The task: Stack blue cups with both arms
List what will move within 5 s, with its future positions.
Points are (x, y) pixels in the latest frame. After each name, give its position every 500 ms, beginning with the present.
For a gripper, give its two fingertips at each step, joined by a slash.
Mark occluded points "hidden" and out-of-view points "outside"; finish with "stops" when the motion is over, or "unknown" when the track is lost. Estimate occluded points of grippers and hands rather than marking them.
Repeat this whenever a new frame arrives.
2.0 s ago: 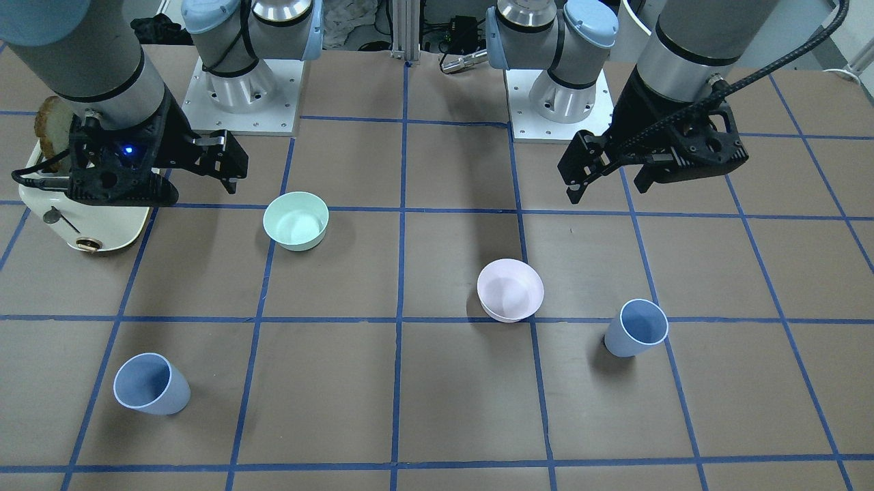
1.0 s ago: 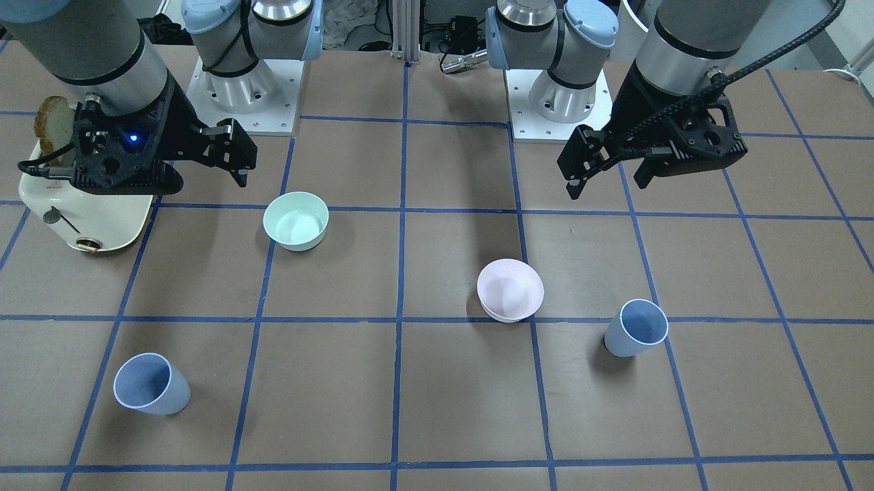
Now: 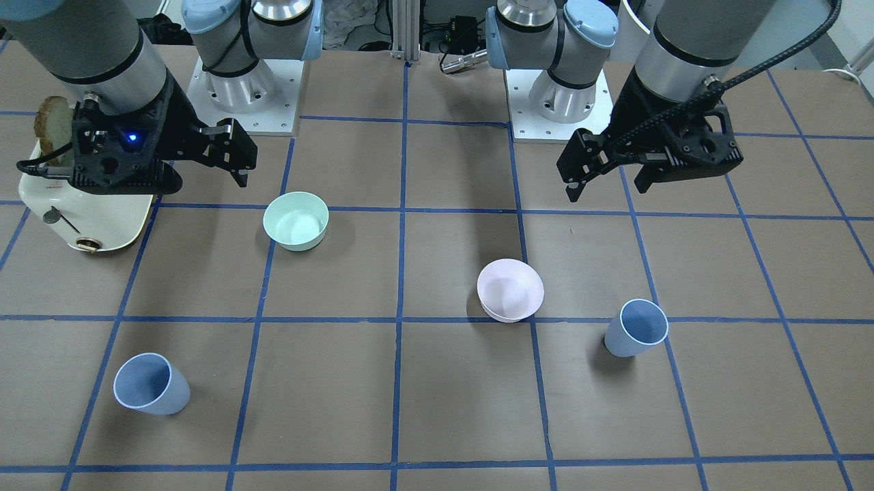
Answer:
blue cup: (152, 385) (152, 385) (152, 385) (152, 385) (152, 385) (152, 385) (151, 381) (149, 374) (148, 368) (146, 367) (211, 353)
blue cup: (635, 327) (635, 327) (635, 327) (635, 327) (635, 327) (627, 342) (574, 353) (497, 359) (420, 364) (402, 368) (399, 370)
robot's left gripper: (634, 190)/(572, 198) (636, 198)/(574, 205) (635, 281)/(577, 289) (645, 317)/(593, 326) (630, 326)/(602, 331) (618, 341)/(615, 342) (555, 360)/(553, 361) (451, 359)/(448, 360) (389, 359)/(386, 360) (390, 365)/(375, 368) (465, 341)/(405, 356)
robot's right gripper: (244, 183)/(172, 184) (244, 183)/(173, 184) (239, 196)/(168, 197) (184, 257)/(113, 258) (150, 361)/(80, 370) (134, 385)/(66, 399) (145, 380)/(83, 393) (147, 379)/(105, 389) (129, 375)/(126, 376) (125, 375)/(122, 375) (168, 365)/(165, 366)

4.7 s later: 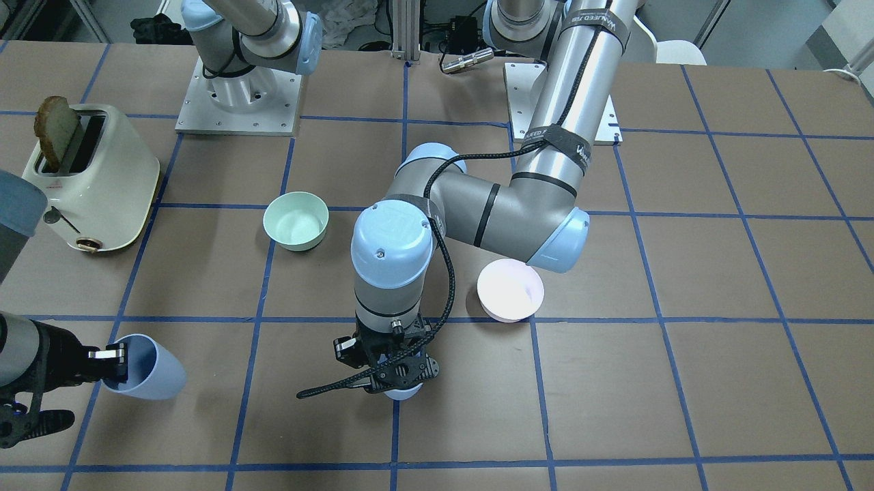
blue cup: (145, 367) (241, 347) (338, 327) (371, 329) (381, 339) (391, 350) (392, 354) (402, 363) stops
robot's left gripper: (403, 365)/(372, 373) (498, 307)/(433, 319) (579, 178)/(513, 187) (609, 180)/(547, 191) (618, 196)/(553, 203) stops
robot's right gripper: (128, 374)/(125, 375) (203, 357)/(200, 358) (319, 328)/(316, 327) (365, 323)/(362, 323) (370, 333)/(367, 333) (373, 344)/(370, 344) (370, 352)/(367, 351) (378, 352)/(356, 347) (383, 354)/(324, 342) (305, 305)/(236, 299) (243, 214)/(173, 211)

